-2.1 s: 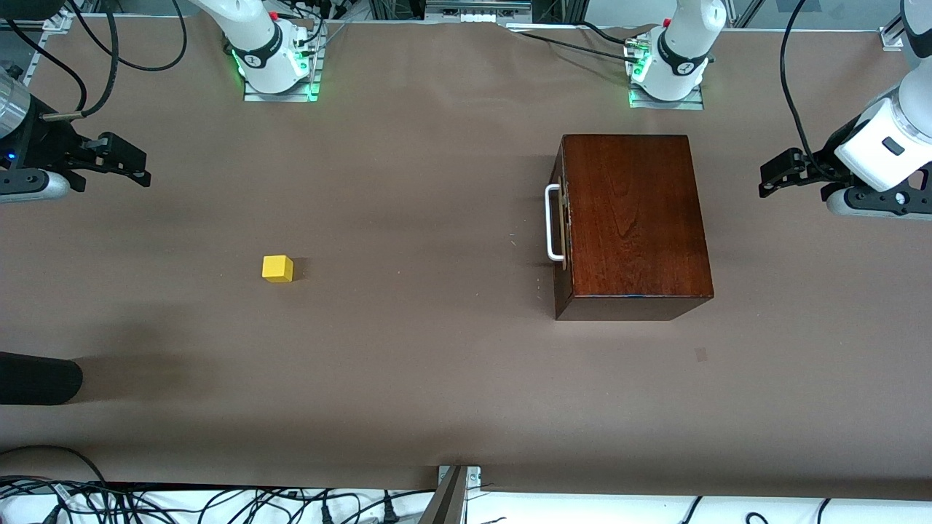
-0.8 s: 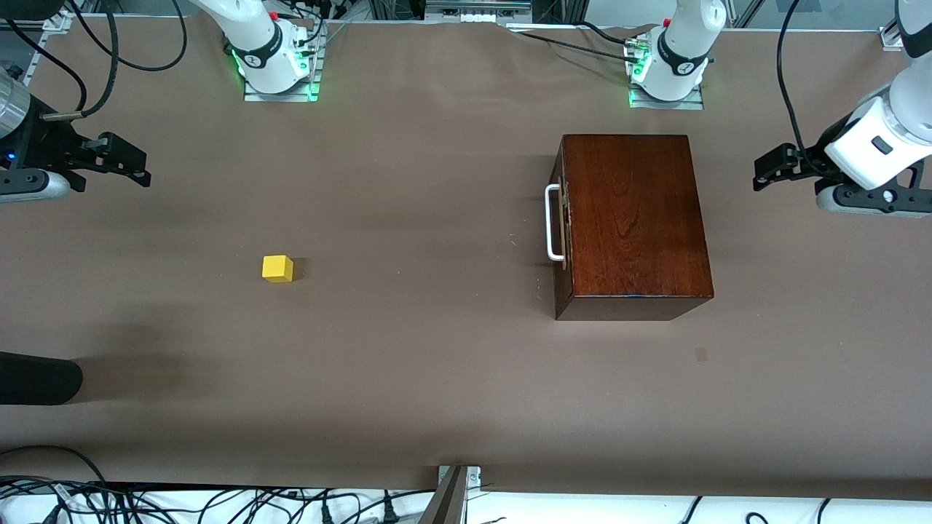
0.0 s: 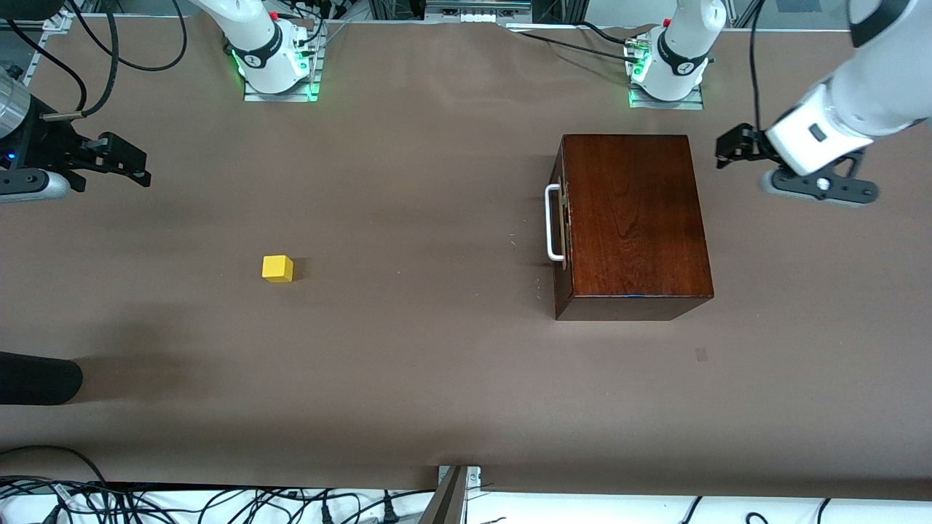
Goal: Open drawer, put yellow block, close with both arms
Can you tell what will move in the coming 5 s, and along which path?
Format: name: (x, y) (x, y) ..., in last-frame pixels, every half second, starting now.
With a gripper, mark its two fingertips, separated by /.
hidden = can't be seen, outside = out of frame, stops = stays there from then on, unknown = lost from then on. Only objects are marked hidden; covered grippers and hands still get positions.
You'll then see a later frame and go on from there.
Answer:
wooden drawer with white handle: (622, 223) (622, 223) (622, 223) (622, 223) (622, 223) (622, 223) (621, 223) (616, 223) (605, 223) (596, 223) (590, 223)
robot's left gripper: (720, 161)/(777, 171) (626, 169)/(679, 179) (523, 186)/(571, 190) (505, 194)/(550, 196) (506, 196)/(548, 195) (512, 202)/(552, 201) (511, 214)/(550, 211) (509, 218)/(546, 213) (491, 221)/(529, 216) (477, 218)/(516, 214) (477, 218)/(516, 214)
robot's right gripper: (86, 186)/(146, 182) (86, 186)/(146, 182) (86, 186)/(146, 182) (87, 189)/(147, 185) (94, 195)/(153, 190) (106, 205)/(164, 200) (152, 225)/(206, 218) (204, 254)/(250, 252) (232, 267)/(273, 269) (256, 276)/(294, 279) (260, 268)/(295, 271)

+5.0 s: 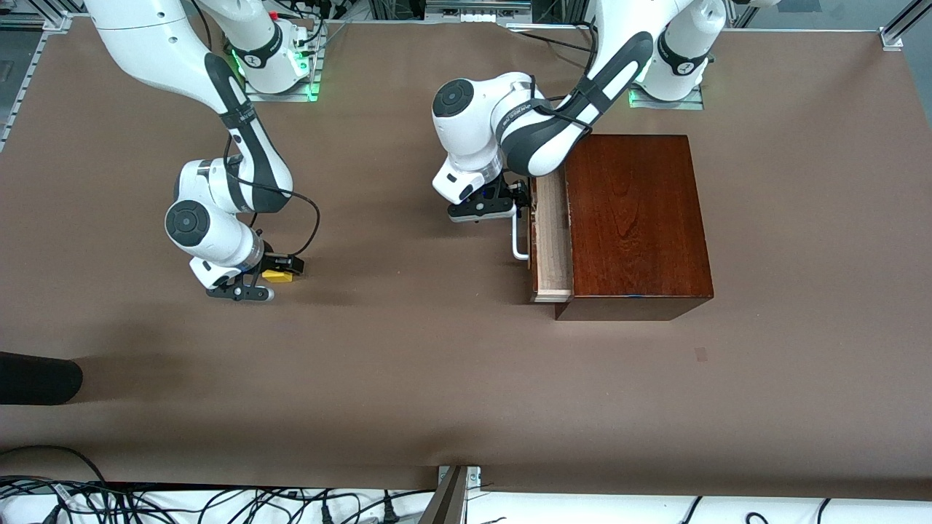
yellow block: (277, 268) (278, 270) (274, 272) (260, 267) (244, 260) (228, 252) (212, 244) (204, 243) (215, 242) (278, 228) (382, 199)
wooden drawer with white handle: (590, 223) (590, 223) (590, 223) (587, 223) (581, 223) (575, 223) stops
robot's left gripper: (477, 218)/(516, 214) (477, 218)/(516, 214) (478, 217)/(517, 213) (477, 217)/(516, 213) (471, 217)/(509, 214) (460, 214)/(498, 212) (457, 201)/(496, 200) (479, 194)/(519, 190) (551, 191)/(601, 191) (646, 188)/(706, 194) (717, 164)/(779, 169)
robot's right gripper: (259, 268)/(295, 271) (268, 269)/(290, 271) (263, 271)/(286, 273) (251, 271)/(275, 271) (228, 260)/(254, 258) (211, 256)/(238, 254) (197, 245)/(225, 242) (191, 243)/(219, 240) (194, 242)/(223, 239) (257, 232)/(285, 224) (379, 202)/(403, 186)

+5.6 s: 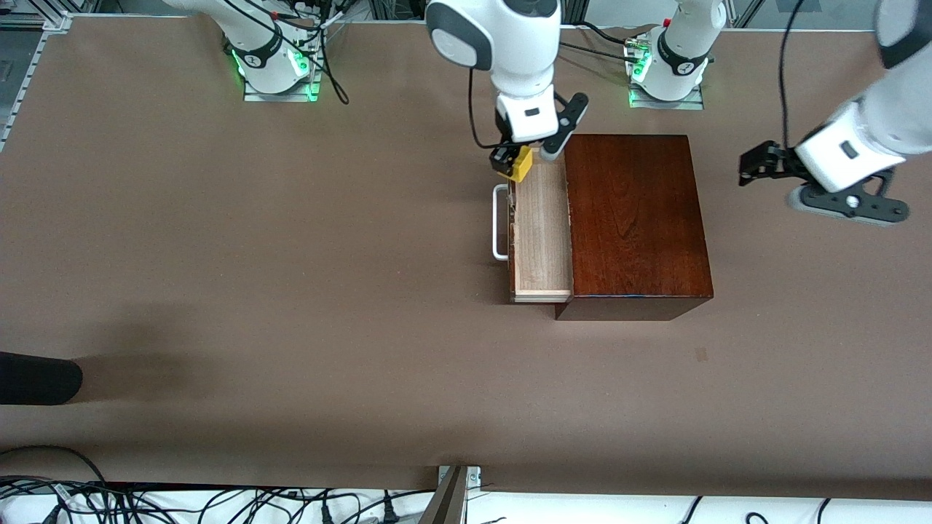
yellow block: (514, 163) (534, 166) (538, 184) (535, 199) (533, 208) stops
robot's left gripper: (741, 179)/(798, 190) (760, 187)/(814, 200) (768, 196)/(825, 200) (781, 195)/(838, 201) (778, 195)/(834, 201) (781, 197)/(838, 203) (778, 211)/(836, 218) (780, 208)/(838, 214) (751, 192)/(807, 203) (615, 176)/(660, 201) (478, 178)/(507, 216)
robot's right gripper: (506, 174)/(520, 154) (536, 172)/(545, 154) (537, 192)/(540, 174) (536, 210)/(537, 191) (531, 220)/(533, 199) (535, 212)/(540, 177) (458, 212)/(485, 169) (226, 270)/(286, 231) (94, 205)/(162, 182) (106, 202)/(165, 191) (108, 203)/(164, 198)

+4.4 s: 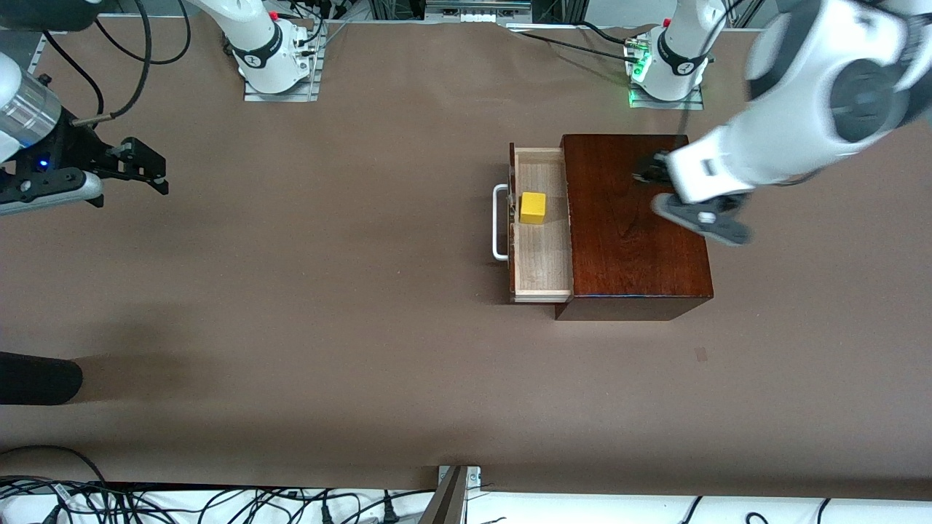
wooden drawer with white handle: (569, 223) (569, 223) (569, 223) (573, 223) (587, 223) (605, 223) (614, 223) (622, 223) stops
robot's left gripper: (643, 182)/(690, 204) (494, 176)/(525, 213) (454, 188)/(459, 231) (485, 203)/(479, 243) (513, 203)/(506, 243) (543, 198)/(538, 239) (547, 197)/(543, 238) (519, 180)/(523, 222) (536, 169)/(563, 209) (625, 180)/(664, 217) (709, 177)/(759, 210)
robot's right gripper: (103, 201)/(163, 190) (111, 203)/(167, 198) (85, 193)/(144, 187) (89, 188)/(148, 183) (83, 186)/(142, 182) (82, 185)/(141, 181) (83, 185)/(142, 181) (83, 185)/(141, 181) (87, 185)/(145, 181) stops

